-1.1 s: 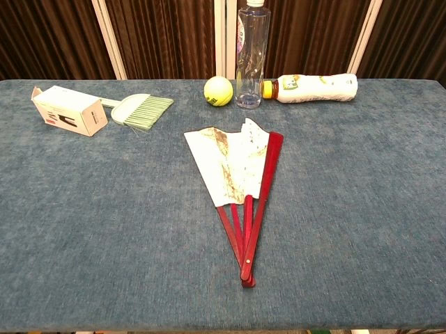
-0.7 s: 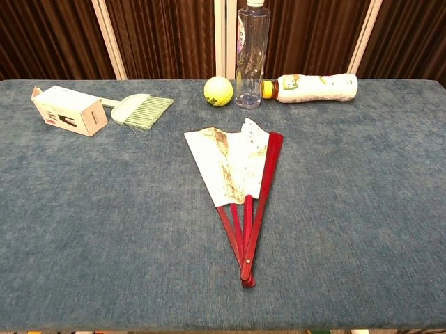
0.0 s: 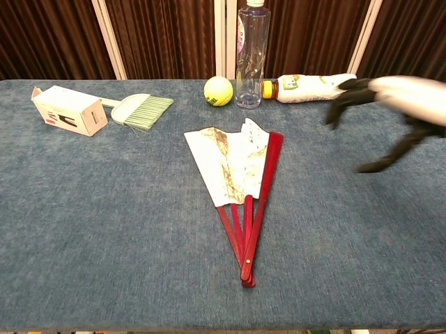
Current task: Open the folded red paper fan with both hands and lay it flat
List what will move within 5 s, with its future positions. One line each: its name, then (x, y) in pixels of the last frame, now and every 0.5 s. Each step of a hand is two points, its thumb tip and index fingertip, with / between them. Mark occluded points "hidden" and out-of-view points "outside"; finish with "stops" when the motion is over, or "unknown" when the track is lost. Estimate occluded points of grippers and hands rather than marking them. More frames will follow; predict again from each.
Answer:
red and white folding paper fan: (238, 183) (237, 183) (237, 184) (215, 180) (202, 161) (201, 132) (172, 68) (151, 48) (145, 47) (157, 46) (206, 54)
left robot hand: outside outside outside outside outside (59, 142)/(77, 86) (127, 122)/(128, 83) (159, 111)/(154, 84) (170, 90)/(159, 77) (150, 88)/(138, 77) (105, 105)/(87, 80)
right robot hand: (358, 170)/(331, 126) (285, 180)/(268, 148) (269, 187)/(251, 160) (245, 174)/(235, 167) (236, 143)/(226, 139) (231, 109)/(223, 106) (208, 51)/(201, 33) (183, 30)/(180, 9) (168, 35)/(162, 15) (183, 22)/(180, 1) (268, 24)/(259, 7)

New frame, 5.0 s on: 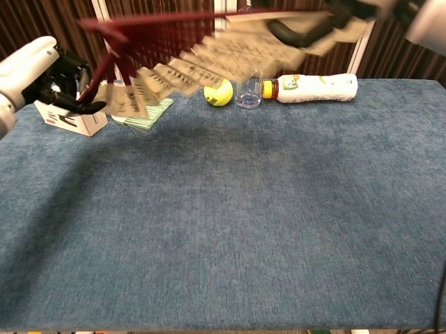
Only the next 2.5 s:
red and white folding paper fan: (206, 54) (214, 98) (217, 131) (225, 156) (231, 167) (232, 170)
left robot hand: (105, 105)/(87, 80) (88, 125)/(74, 112) (90, 150)/(85, 126) (99, 172)/(108, 121) (90, 175)/(116, 104) (47, 152)/(71, 79)
right robot hand: (268, 24)/(259, 7) (318, 97)/(310, 88) (336, 146)/(324, 137) (348, 189)/(317, 149) (378, 195)/(329, 114) outside

